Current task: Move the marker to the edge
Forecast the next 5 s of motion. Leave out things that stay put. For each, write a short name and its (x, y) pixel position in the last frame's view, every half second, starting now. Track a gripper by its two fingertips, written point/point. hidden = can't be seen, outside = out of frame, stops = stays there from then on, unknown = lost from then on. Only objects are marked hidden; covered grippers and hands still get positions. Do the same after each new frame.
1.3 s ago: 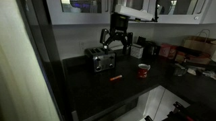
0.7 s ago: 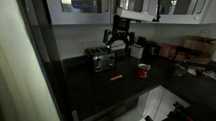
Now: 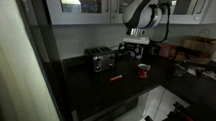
orange marker: (116, 78) (116, 78) (116, 78) (116, 78) (116, 78) (116, 78) (116, 78) (116, 77) (115, 79) (118, 84) (122, 90)
black robot gripper: (120, 58)/(135, 59) (117, 64)/(128, 67) (116, 69)/(124, 73) (115, 73)/(122, 78) (116, 75)/(120, 79) (117, 76)/(120, 79) (117, 77)/(119, 79) (117, 76)/(119, 78) (117, 78)/(118, 80) (120, 83)/(122, 84) (124, 88)/(126, 90)

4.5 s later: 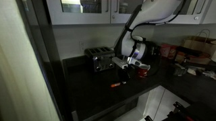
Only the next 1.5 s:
orange marker: (118, 84) (122, 90) (122, 92) (122, 93)
black robot gripper: (120, 83)/(122, 85) (125, 89)/(126, 90) (124, 87)/(128, 92) (122, 85)/(129, 93)

